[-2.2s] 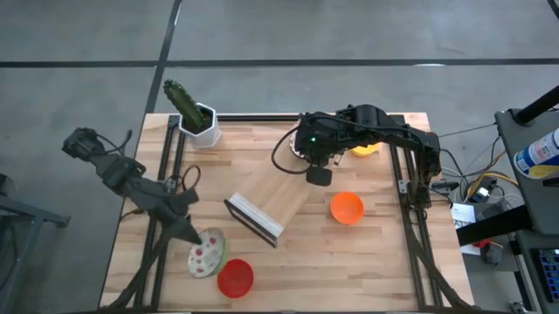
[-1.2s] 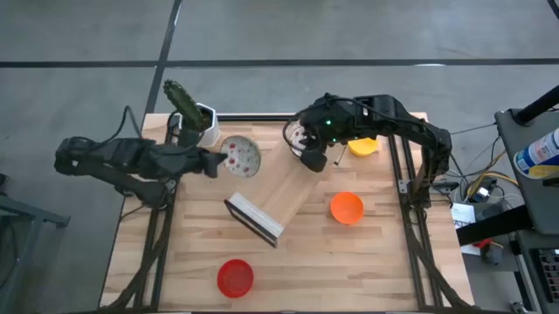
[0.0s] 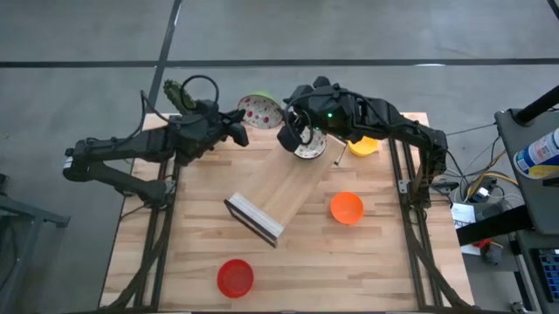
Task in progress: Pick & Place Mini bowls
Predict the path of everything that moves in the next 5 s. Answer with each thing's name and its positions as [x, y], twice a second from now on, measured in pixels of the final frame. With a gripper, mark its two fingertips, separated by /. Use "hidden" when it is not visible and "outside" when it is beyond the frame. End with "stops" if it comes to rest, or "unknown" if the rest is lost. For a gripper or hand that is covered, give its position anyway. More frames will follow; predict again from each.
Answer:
green bowl with patterned white interior: [260, 110] [260, 107] [265, 104] [270, 101] [272, 101] [273, 101] [279, 104] [288, 112] [299, 123] [304, 131] [303, 135]
robot's left gripper: [244, 109]/[244, 109] [245, 108]/[245, 108] [248, 108]/[249, 108] [251, 108]/[256, 111] [252, 107]/[257, 110] [253, 107]/[257, 110] [257, 112]/[259, 115] [270, 121]/[274, 124] [282, 130]/[286, 131] [291, 137]/[295, 137] [286, 140]/[290, 139]
robot's right gripper: [278, 109]/[283, 102] [278, 109]/[282, 104] [281, 101]/[281, 101] [286, 95]/[286, 95] [289, 94]/[289, 94] [290, 93]/[290, 93] [293, 94]/[293, 94] [300, 107]/[300, 107] [312, 119]/[312, 119] [320, 126]/[320, 126] [314, 130]/[314, 130]

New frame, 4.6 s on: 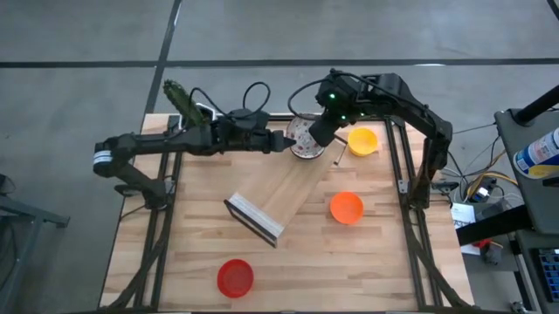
robot's left gripper: [291, 139]/[294, 139] [285, 137]/[289, 137] [284, 139]/[288, 138] [283, 138]/[289, 136] [278, 133]/[283, 131] [265, 122]/[269, 121] [257, 119]/[260, 118] stops

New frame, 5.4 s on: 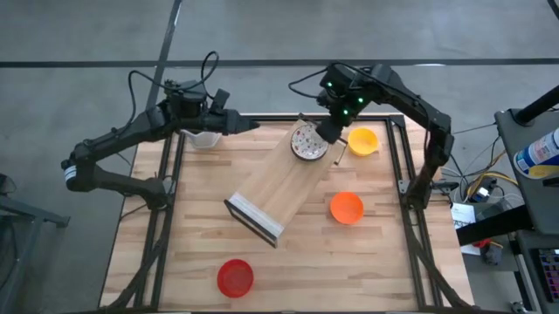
robot's right gripper: [324, 134]/[324, 133] [323, 159]/[324, 158] [330, 205]/[330, 199] [350, 222]/[350, 215] [357, 217]/[357, 213] [351, 223]/[351, 218] [348, 227]/[348, 223] [348, 230]/[348, 226] [345, 222]/[346, 216] [346, 223]/[346, 214] [346, 216]/[346, 213]

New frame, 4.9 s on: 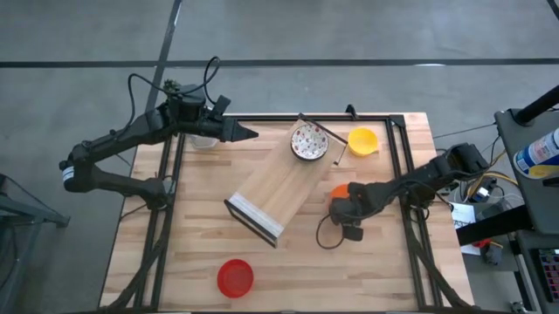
orange bowl: [346, 201] [343, 200] [336, 199] [318, 192] [289, 186] [280, 183] stops
robot's right gripper: [347, 218]/[347, 213] [345, 218]/[345, 218] [341, 218]/[341, 218] [326, 210]/[326, 210] [298, 203]/[298, 203] [288, 201]/[288, 201] [288, 201]/[288, 201] [294, 202]/[291, 196] [305, 180]/[306, 173] [326, 134]/[329, 130] [341, 103]/[345, 101]

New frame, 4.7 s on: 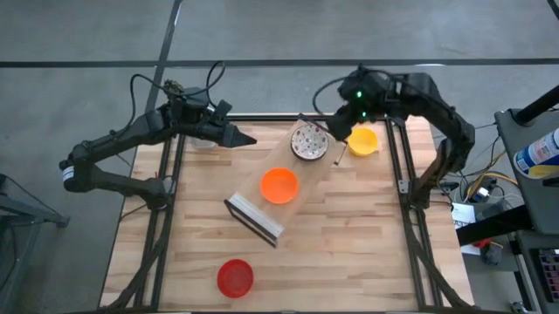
robot's right gripper: [334, 117]/[338, 114] [346, 100]/[350, 98] [364, 115]/[369, 114] [364, 136]/[367, 135] [363, 150]/[365, 149] [354, 148]/[355, 145] [360, 158]/[361, 155] [358, 150]/[359, 147] [357, 152]/[359, 147] [361, 153]/[363, 148] [365, 152]/[365, 152]

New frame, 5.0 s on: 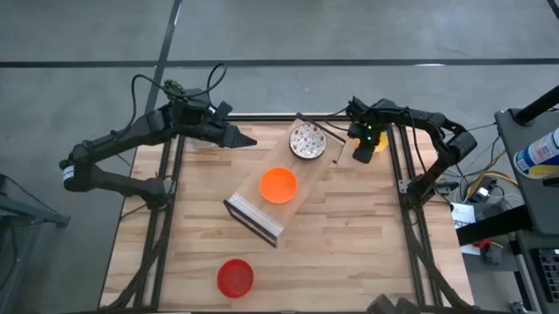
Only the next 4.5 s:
yellow bowl: [372, 139] [364, 139] [356, 139] [325, 159] [298, 166] [281, 171] [277, 178] [278, 181] [278, 181] [279, 186]
robot's right gripper: [365, 152]/[365, 152] [369, 146]/[369, 146] [362, 151]/[362, 151] [335, 177]/[335, 177] [304, 183]/[304, 183] [295, 186]/[295, 186] [291, 194]/[291, 194] [293, 197]/[293, 197] [292, 195]/[292, 195] [293, 198]/[290, 193]

